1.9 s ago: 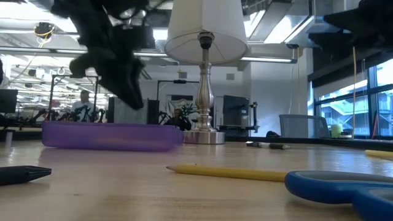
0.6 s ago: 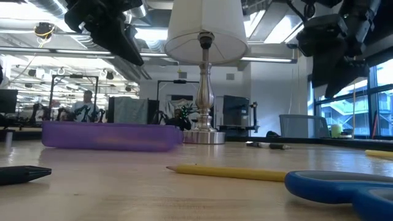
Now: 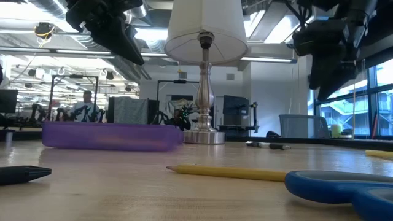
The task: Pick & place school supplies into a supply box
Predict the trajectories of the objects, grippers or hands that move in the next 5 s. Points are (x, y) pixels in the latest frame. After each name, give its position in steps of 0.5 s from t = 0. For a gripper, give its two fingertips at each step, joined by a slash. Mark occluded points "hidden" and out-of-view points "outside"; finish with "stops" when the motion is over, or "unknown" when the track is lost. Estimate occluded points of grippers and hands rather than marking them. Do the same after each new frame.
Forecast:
yellow marker: (381, 154) (381, 154) (381, 154) (381, 154) (380, 154) (373, 152) (323, 117) (253, 45) (216, 11) (189, 26) (180, 35)
robot's left gripper: (143, 64)/(140, 63) (145, 62)/(142, 61) (144, 63)/(143, 61) (144, 63)/(143, 61) (144, 63)/(143, 61) (144, 63)/(143, 61) (150, 56)/(149, 53) (175, 11)/(173, 3) (181, 5)/outside (182, 8)/outside (181, 6)/outside
robot's right gripper: (311, 90)/(319, 101) (331, 102)/(351, 109) (375, 130)/outside outside outside outside (338, 132)/(339, 132) (237, 27)/(237, 30) outside/(206, 1) (180, 30)/(181, 33) (176, 41)/(177, 44)

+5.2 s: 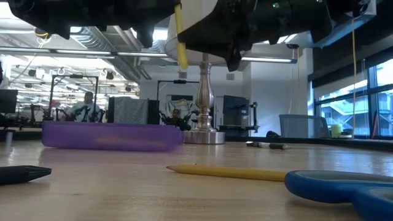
yellow marker: (180, 36) (177, 43) (144, 85) (128, 101) (120, 122) (118, 136) (119, 140) stops
black and clear pen: (268, 145) (268, 145) (268, 145) (268, 145) (268, 145) (268, 145) (268, 145) (266, 145) (265, 143) (259, 121) (241, 77)
robot's left gripper: (180, 3)/(180, 2) (179, 8)/(178, 7) (158, 63)/(158, 63) (146, 93)/(145, 93) (137, 122)/(137, 122) (134, 128)/(133, 128) (134, 128)/(131, 128) (143, 114)/(140, 114) (142, 113)/(139, 112) (157, 59)/(156, 55) (175, 24)/(172, 17)
robot's right gripper: (176, 41)/(177, 44) (184, 66)/(188, 78) (209, 121)/(216, 128) (235, 109)/(244, 111) (258, 118)/(268, 117) (266, 132)/(276, 129) (265, 138)/(275, 134) (272, 154)/(278, 153) (275, 152)/(276, 152) (253, 121)/(254, 122) (210, 50)/(211, 51)

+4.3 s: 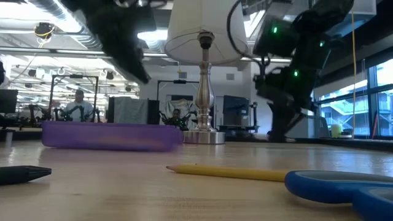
black and clear pen: (266, 138) (248, 94) (230, 50) (211, 6) (199, 7) (186, 9) (177, 14) (162, 52) (133, 88) (117, 116) (118, 121)
robot's left gripper: (147, 84)/(145, 82) (174, 36)/(172, 30) (178, 17)/(175, 6) outside outside outside outside (174, 26)/(173, 23) (143, 82)/(143, 81) (132, 115)/(132, 114) (131, 124)/(130, 124)
robot's right gripper: (270, 139)/(271, 139) (215, 68)/(215, 69) (208, 30)/(208, 31) outside outside/(183, 1) (172, 1)/(173, 4) (172, 13)/(176, 21) (231, 27)/(229, 43) (298, 42)/(285, 62) (321, 60)/(308, 79) outside/(377, 100)

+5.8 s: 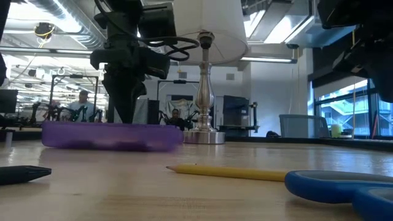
orange pencil: hidden hidden hidden hidden hidden hidden hidden hidden (385, 12) (352, 14) (298, 18)
robot's left gripper: (129, 125)/(127, 124) (141, 111)/(140, 109) (145, 111)/(144, 110) (146, 111)/(145, 110) (146, 111)/(145, 110) (147, 111)/(146, 111) (147, 111)/(146, 111) (147, 111)/(146, 111) (147, 108)/(146, 108) (201, 24)/(199, 21) (208, 12)/(201, 0)

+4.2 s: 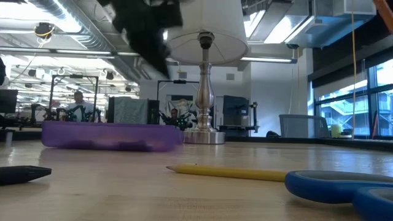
orange pencil: (385, 12) (331, 16) (277, 20) (222, 23) (198, 29) (198, 29) (196, 29) (160, 51) (129, 88) (114, 118) (112, 129)
robot's left gripper: (167, 84)/(166, 83) (207, 17)/(204, 13) (208, 15)/outside (210, 21)/(206, 6) (210, 19)/(207, 7) (209, 14)/(208, 13) (208, 14)/(208, 14) (173, 50)/(173, 50) (129, 96)/(128, 96) (112, 131)/(111, 131) (111, 136)/(110, 136)
robot's right gripper: outside outside outside outside outside outside outside (218, 0)/(219, 19) outside/(233, 9) outside/(239, 9) (288, 20)/(271, 51)

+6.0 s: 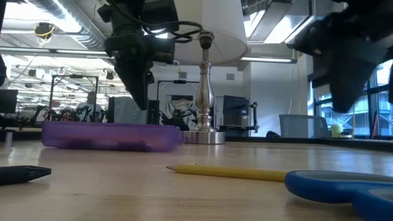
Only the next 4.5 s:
yellow pencil: (273, 176) (273, 176) (273, 175) (273, 174) (275, 172) (274, 173) (274, 173) (272, 173) (271, 150) (268, 78)
robot's left gripper: (144, 110)/(142, 107) (144, 110)/(142, 107) (144, 110)/(142, 107) (144, 110)/(142, 107) (145, 109)/(143, 107) (145, 109)/(143, 107) (145, 109)/(143, 107) (145, 109)/(143, 107) (147, 101)/(146, 98) (155, 52)/(152, 46)
robot's right gripper: outside/(344, 115) outside/(392, 151) outside outside outside outside outside outside (370, 158)/(367, 158) (348, 106)/(347, 106)

